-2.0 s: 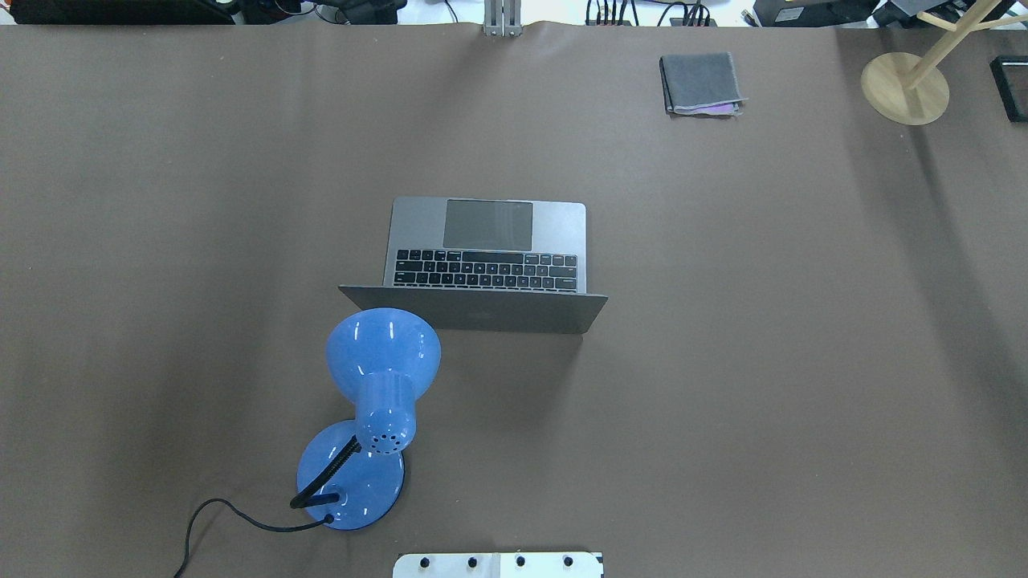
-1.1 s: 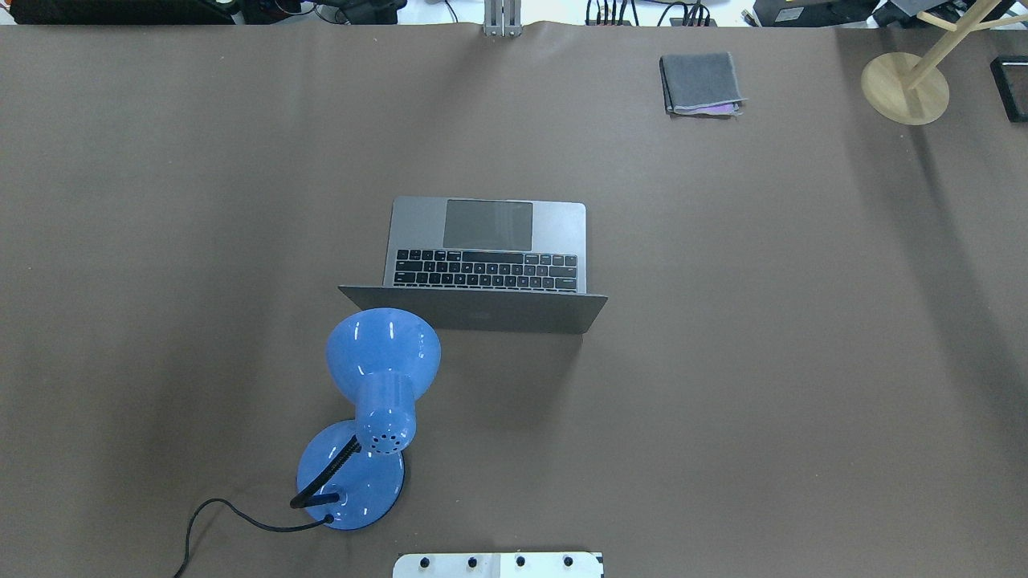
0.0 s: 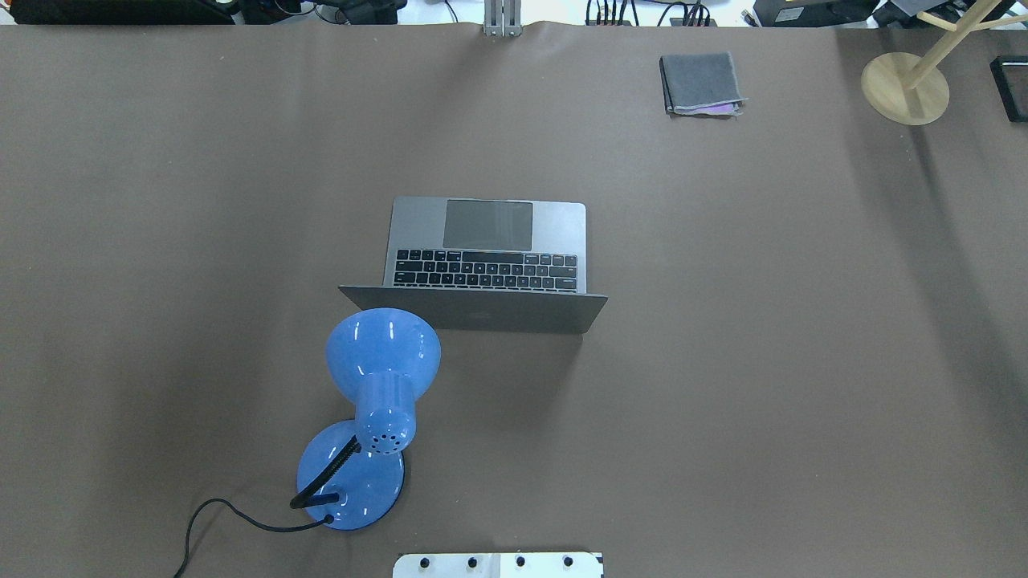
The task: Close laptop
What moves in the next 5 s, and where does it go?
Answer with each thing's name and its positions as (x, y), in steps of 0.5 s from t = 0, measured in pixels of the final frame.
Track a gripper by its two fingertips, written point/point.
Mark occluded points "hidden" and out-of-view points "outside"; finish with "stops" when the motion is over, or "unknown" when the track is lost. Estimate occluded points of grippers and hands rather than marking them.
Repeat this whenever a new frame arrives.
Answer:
robot's left gripper: outside outside outside/(59, 139) (152, 185)/(181, 181) (233, 247)/(233, 247) (288, 309)/(288, 309) (311, 340)/(311, 340) (331, 346)/(331, 346) (365, 362)/(365, 362) (384, 359)/(384, 359) (393, 336)/(393, 336)
robot's right gripper: outside outside (926, 121)/(984, 122) (810, 161)/(846, 168) (757, 240)/(758, 240) (696, 313)/(696, 313) (656, 351)/(656, 351) (623, 367)/(623, 367) (604, 356)/(604, 356) (585, 337)/(585, 337) (590, 313)/(590, 313)

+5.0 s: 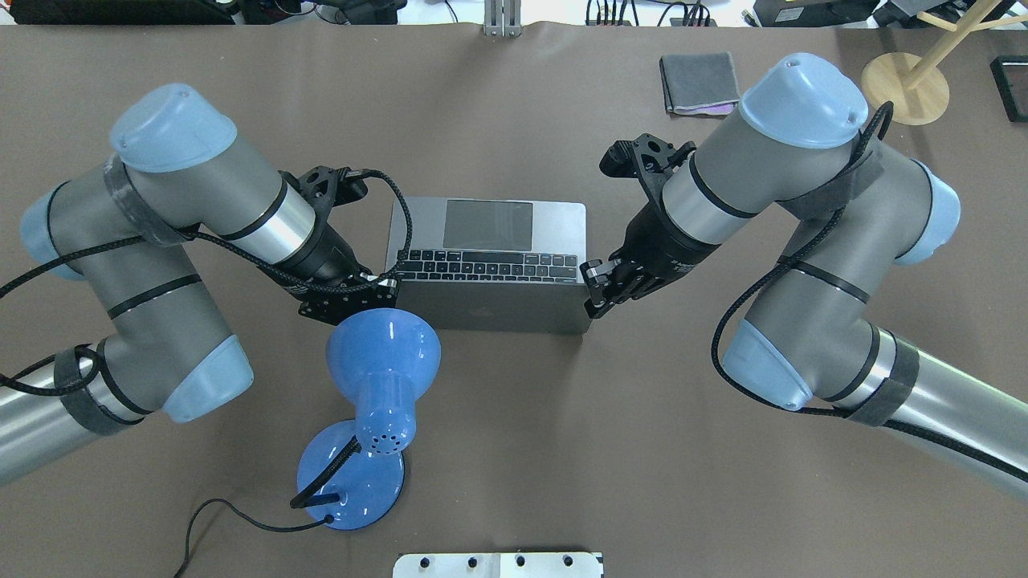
robot's left gripper: (393, 336)/(393, 336) (387, 260)/(387, 260) (388, 234)/(388, 234) (399, 224)/(399, 224) (420, 200)/(420, 200) (420, 203)/(420, 203) (423, 205)/(423, 205) (425, 178)/(427, 177) (273, 111)/(310, 100) (60, 97)/(110, 89) outside
robot's right gripper: (590, 313)/(590, 313) (578, 295)/(578, 295) (566, 256)/(566, 256) (564, 220)/(564, 220) (551, 207)/(551, 207) (544, 197)/(544, 197) (542, 198)/(542, 198) (541, 177)/(541, 177) (588, 137)/(610, 142) (720, 122)/(779, 124) (920, 154)/(985, 133)

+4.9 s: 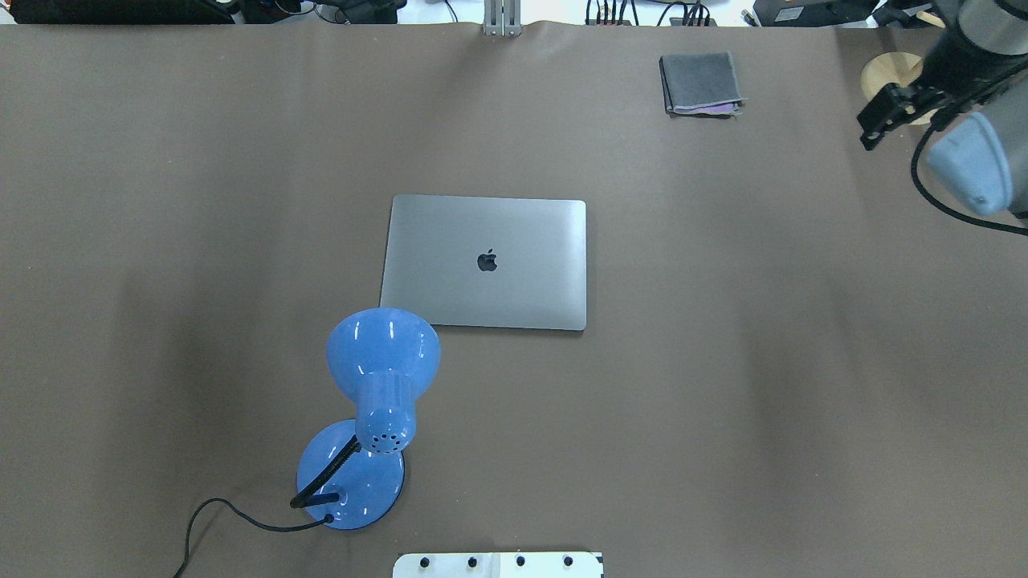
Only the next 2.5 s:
robot's right gripper: (863, 145)/(928, 127) outside outside outside stops

